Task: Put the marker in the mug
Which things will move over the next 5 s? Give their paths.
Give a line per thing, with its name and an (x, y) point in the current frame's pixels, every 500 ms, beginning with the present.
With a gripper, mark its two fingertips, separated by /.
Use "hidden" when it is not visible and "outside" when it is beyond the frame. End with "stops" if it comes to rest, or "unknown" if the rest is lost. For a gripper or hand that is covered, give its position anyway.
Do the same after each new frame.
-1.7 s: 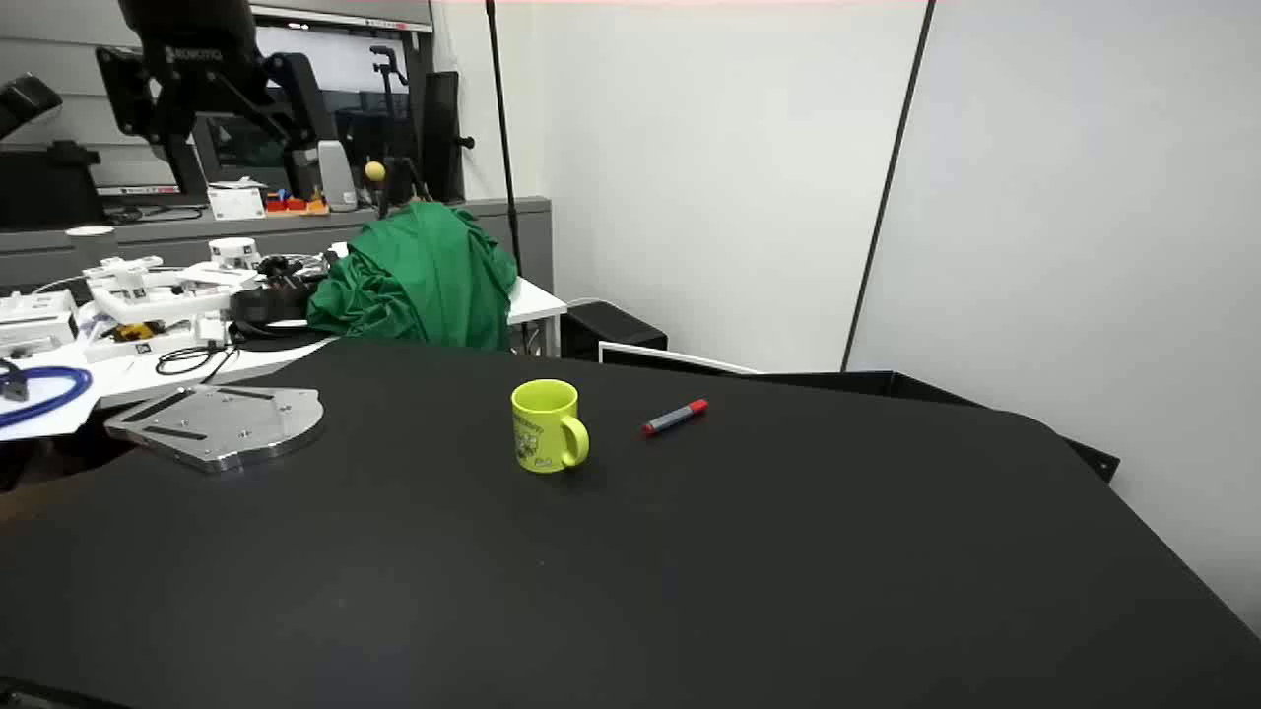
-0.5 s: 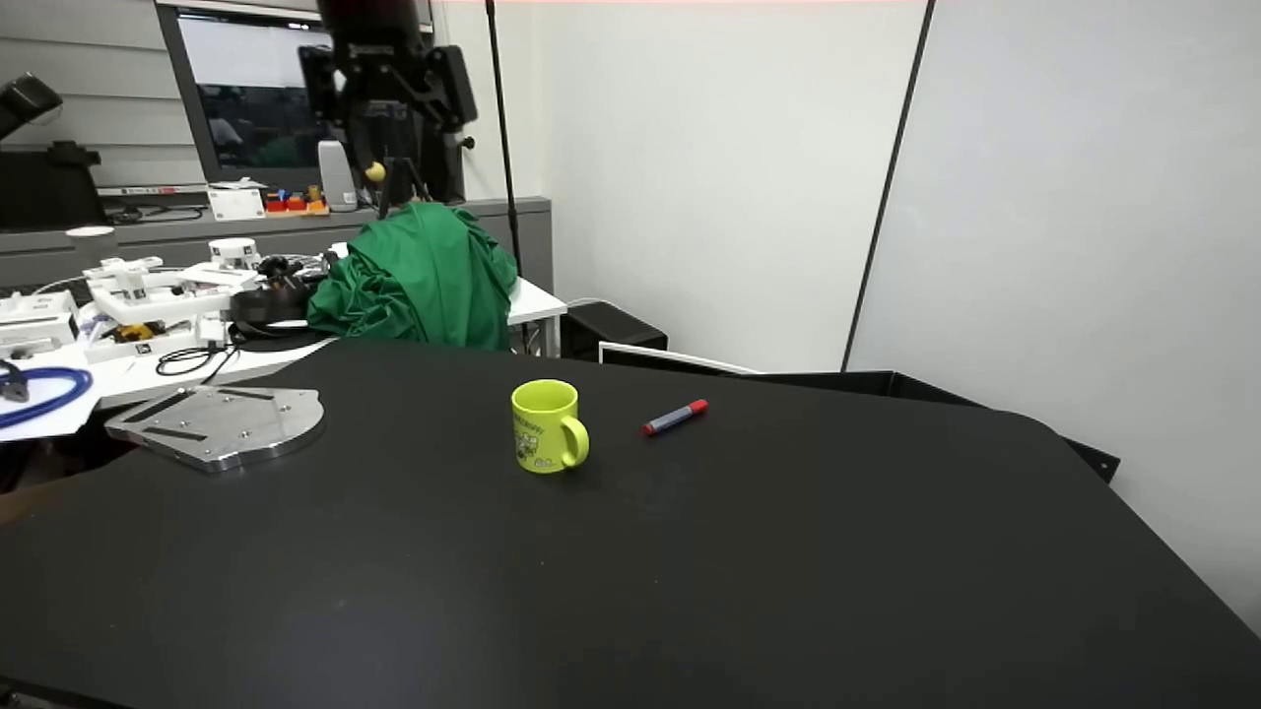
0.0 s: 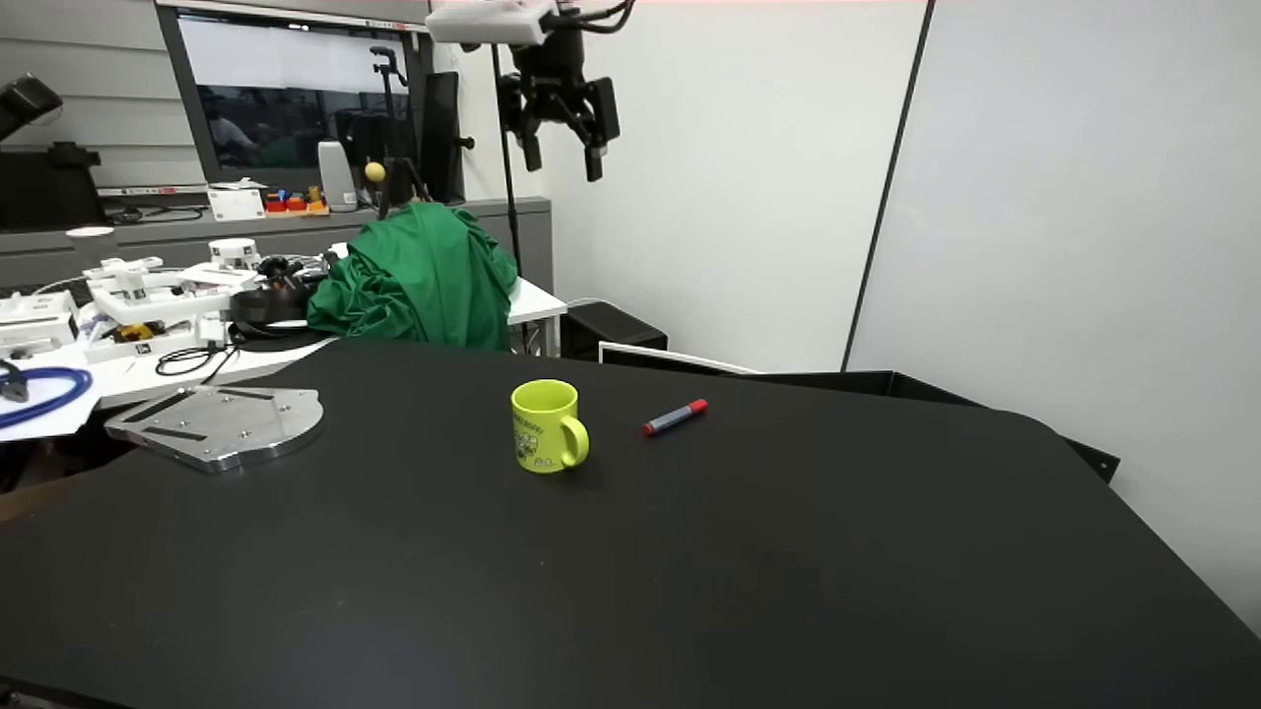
grey marker with red cap: (674, 418) (674, 418) (674, 418) (674, 418) (674, 418) (674, 418) (672, 418) (671, 424) (668, 423) (654, 406) (640, 388)
gripper: (594, 177)/(539, 168) (660, 214)/(615, 199) (703, 316)/(661, 299) (703, 327)/(661, 311) (704, 379)/(666, 361) (705, 433)/(671, 412) (699, 437)/(665, 416) (690, 449)/(657, 428) (677, 445)/(661, 435) (670, 437)/(661, 431) (638, 401)/(631, 396)

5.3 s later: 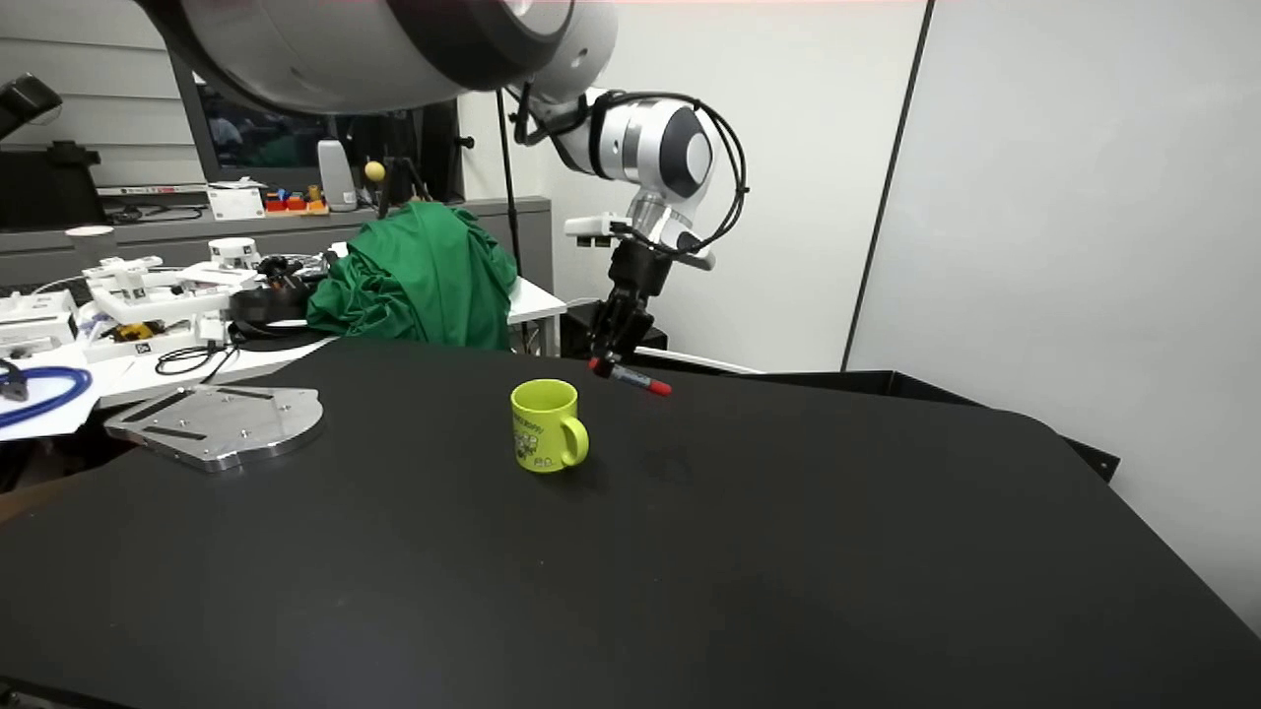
grey marker with red cap: (630, 376) (594, 353) (554, 353) (545, 338) (544, 335) (544, 335) (544, 335) (535, 335) (523, 338) (525, 351) (527, 370)
gripper: (601, 377)/(594, 374) (563, 344)/(559, 341) (522, 338)/(520, 335) (512, 314)/(510, 312) (510, 327)/(509, 325) (510, 349)/(510, 347) (509, 328)/(509, 326) (496, 316)/(496, 314) (484, 315)/(485, 315) (488, 326)/(490, 326) (491, 344)/(493, 344)

